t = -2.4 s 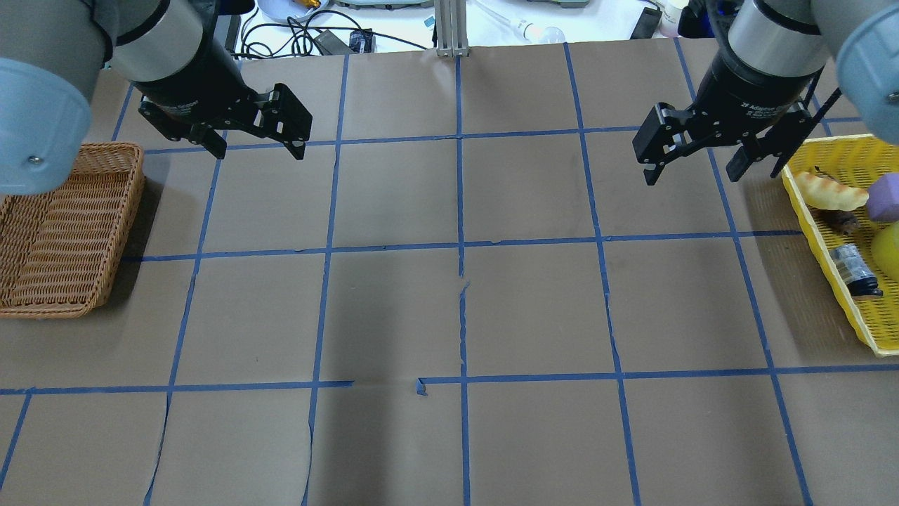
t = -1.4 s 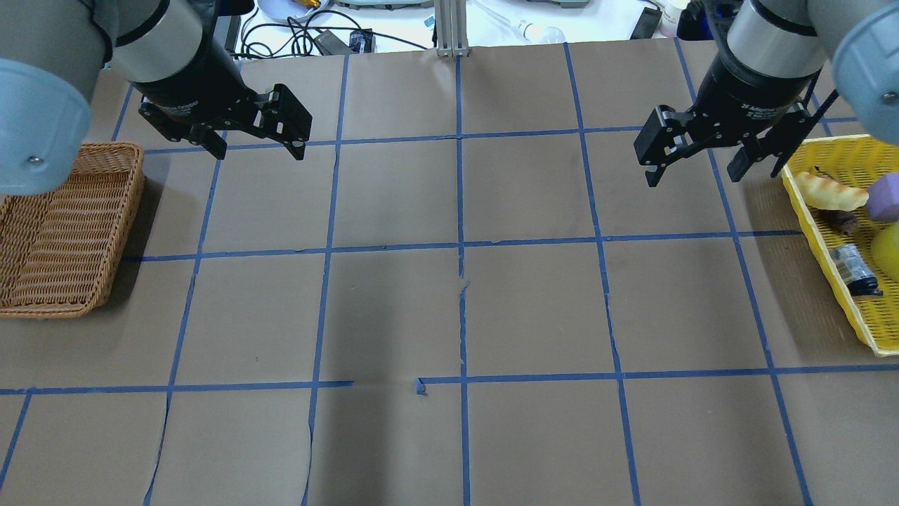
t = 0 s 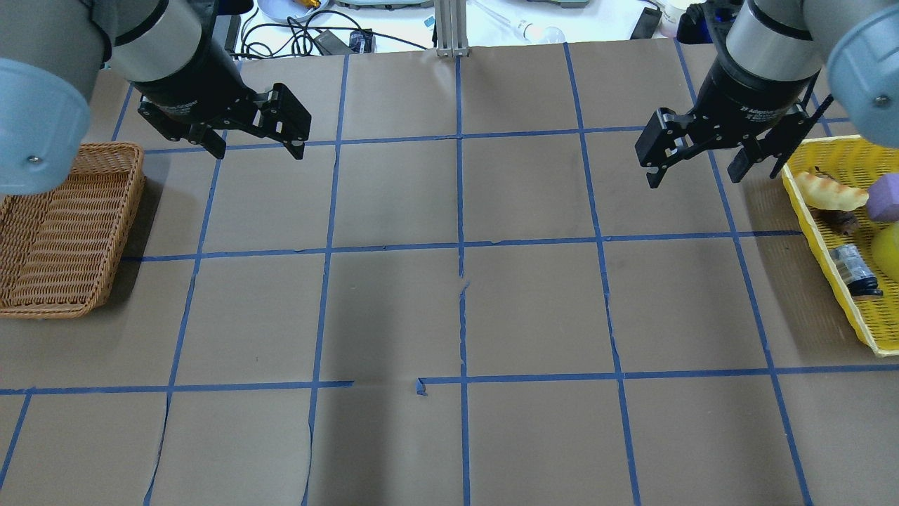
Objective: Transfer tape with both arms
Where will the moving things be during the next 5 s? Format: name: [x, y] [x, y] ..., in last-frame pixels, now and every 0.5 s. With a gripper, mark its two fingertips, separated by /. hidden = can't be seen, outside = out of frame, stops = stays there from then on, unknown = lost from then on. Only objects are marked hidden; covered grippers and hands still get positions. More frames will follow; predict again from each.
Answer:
yellow tape roll: [893, 252] [893, 252] [893, 252] [893, 252] [893, 252] [893, 252] [896, 253] [842, 233] [754, 202] [665, 171] [526, 151]
robot's right gripper: [654, 182]/[729, 178] [675, 181]/[751, 176] [821, 170]/[894, 160] outside outside [897, 273]/outside outside outside [874, 213]/[889, 211] [649, 162]/[663, 163] [496, 135]/[507, 139]

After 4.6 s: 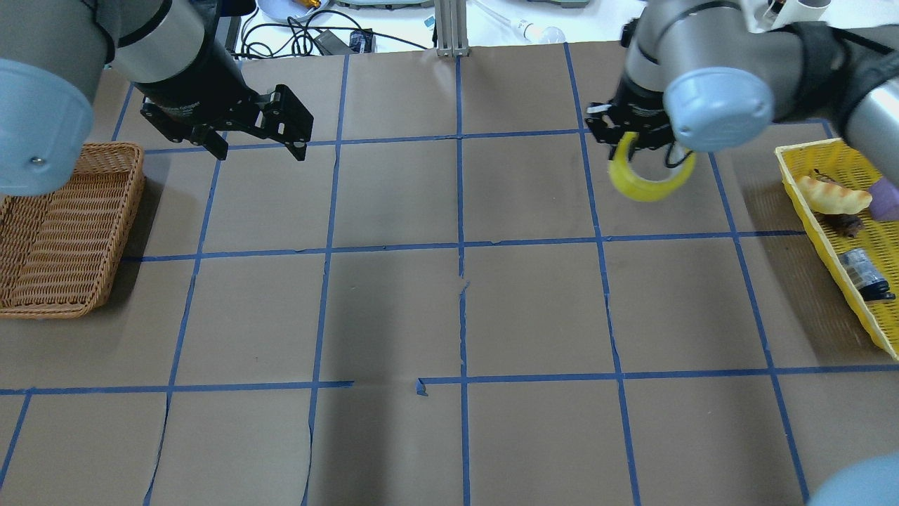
yellow tape roll: [652, 166] [518, 152] [466, 163] [461, 166] [456, 168] [452, 170] [452, 170] [452, 170] [436, 164] [405, 154] [305, 144]
robot's left gripper: [229, 154]/[300, 154] [231, 157]/[302, 156] [247, 162]/[314, 161] [289, 180]/[351, 180] [306, 182]/[366, 183] [332, 173]/[386, 172] [381, 166]/[431, 160] [395, 156]/[438, 149] [411, 167]/[431, 164] [406, 155]/[416, 154] [275, 135]/[286, 136]
robot's right gripper: [619, 155]/[632, 157] [486, 136]/[496, 141] [444, 145]/[452, 151] [428, 144]/[448, 158] [466, 115]/[514, 132] [586, 126]/[651, 135] [619, 172]/[692, 176] [596, 161]/[668, 170] [604, 168]/[677, 176] [615, 174]/[691, 180] [617, 179]/[693, 184]

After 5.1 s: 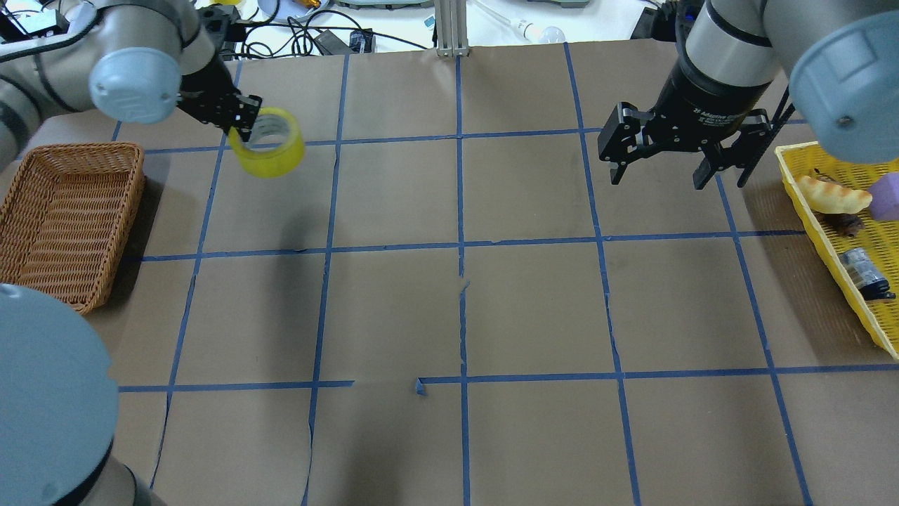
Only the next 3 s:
yellow tape roll: [267, 142] [185, 166] [103, 190] [67, 207] [76, 215] stops
robot's left gripper: [234, 136]/[246, 137] [63, 154]/[74, 158] [25, 184]/[34, 187] [40, 186]/[55, 190] [82, 128]/[125, 134] [184, 123]/[245, 121] [218, 157]/[293, 154]

